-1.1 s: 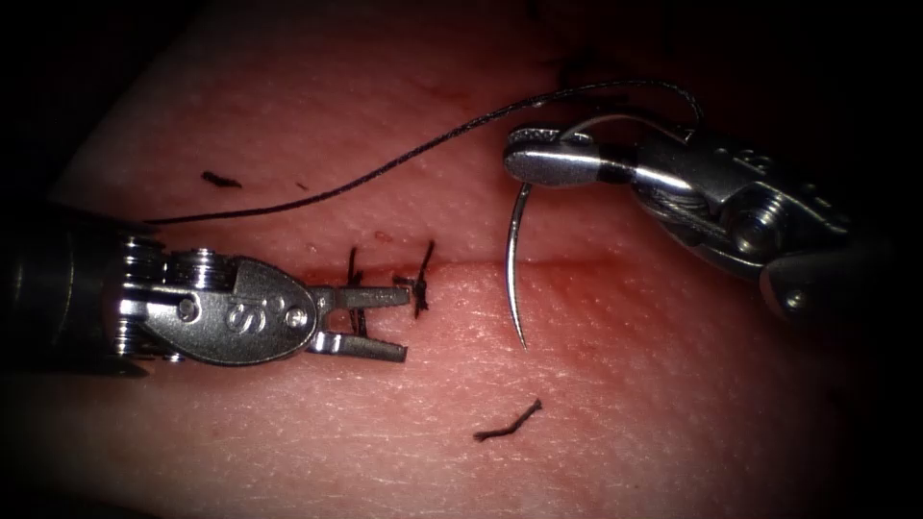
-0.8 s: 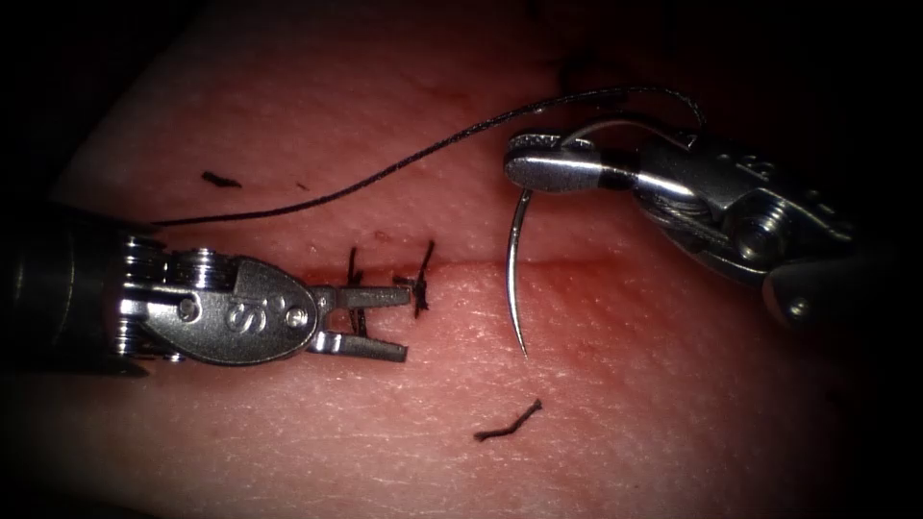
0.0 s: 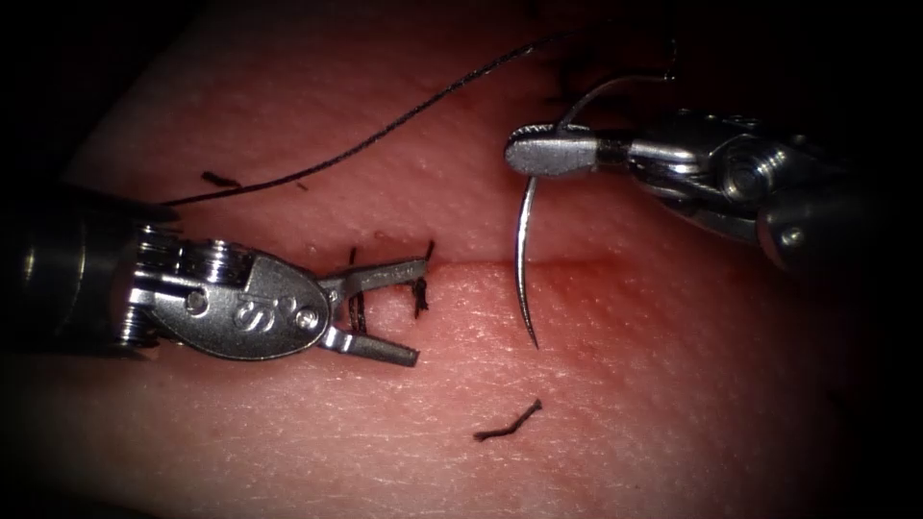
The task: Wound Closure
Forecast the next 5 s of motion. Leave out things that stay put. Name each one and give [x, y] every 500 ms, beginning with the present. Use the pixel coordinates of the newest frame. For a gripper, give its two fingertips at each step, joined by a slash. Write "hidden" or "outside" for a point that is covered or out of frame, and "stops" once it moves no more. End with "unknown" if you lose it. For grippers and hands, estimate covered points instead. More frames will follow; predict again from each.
curved metal suture needle: [551, 176] [542, 166] [528, 185] [518, 191] [506, 172] [470, 150] [466, 151] [473, 161] [480, 163] [486, 164] [490, 164]
black suture thread: [418, 111] [398, 107] [434, 85] [439, 71] [403, 75] [366, 75] [358, 79] [368, 82] [369, 82] [368, 83] [361, 87]
left gripper: [425, 267]/[417, 358] [482, 255]/[464, 363] [512, 254]/[495, 360] [545, 280]/[532, 336] [545, 279]/[535, 318] [516, 257]/[511, 293] [512, 259]/[508, 297] [519, 275]/[513, 311] [524, 278]/[520, 314] [521, 260]/[511, 346] [510, 228]/[491, 398]
right gripper: [506, 156]/[509, 141] [496, 156]/[499, 150] [480, 180]/[483, 178] [466, 196]/[469, 197] [471, 195]/[474, 195] [480, 180]/[483, 176] [479, 156]/[482, 166] [427, 127]/[427, 136] [424, 146]/[425, 154] [427, 150]/[429, 159] [432, 148]/[434, 156]

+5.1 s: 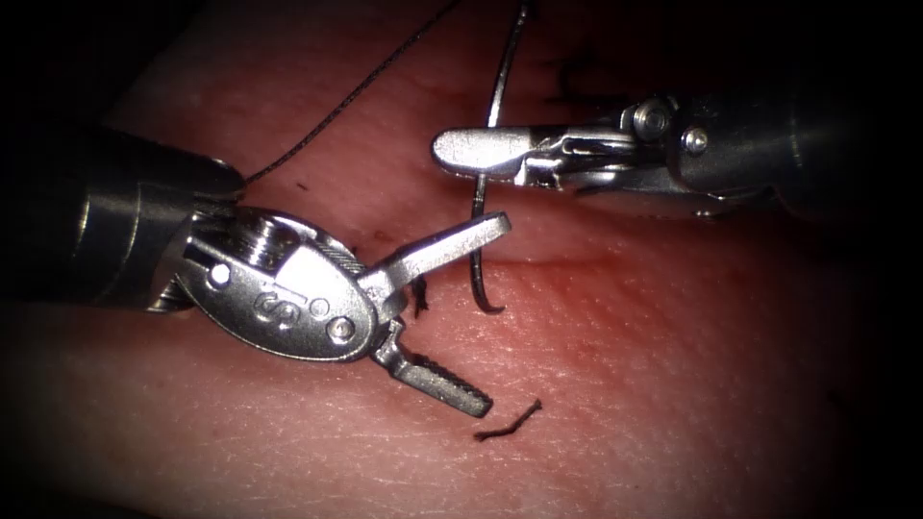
curved metal suture needle: [490, 164] [534, 157] [558, 169] [577, 185] [580, 185] [553, 168] [535, 174] [518, 178] [512, 190] [508, 217] [508, 248]
black suture thread: [359, 88] [342, 105] [392, 99] [459, 88] [476, 118] [444, 160] [434, 177] [415, 173] [405, 179] [402, 193] [412, 218]
left gripper: [508, 222]/[487, 408] [457, 245]/[448, 354] [470, 258]/[465, 316] [498, 268]/[496, 281] [489, 280]/[487, 291] [492, 315]/[489, 328] [474, 327]/[472, 339] [471, 338]/[470, 351] stops
right gripper: [433, 147]/[436, 156] [481, 127]/[484, 122] [510, 133]/[513, 119] [535, 147]/[538, 123] [537, 147]/[539, 121] [510, 127]/[515, 102] [490, 121]/[496, 91] [472, 136]/[479, 103] [466, 148]/[472, 118] [461, 168]/[467, 141] [459, 196]/[466, 171]

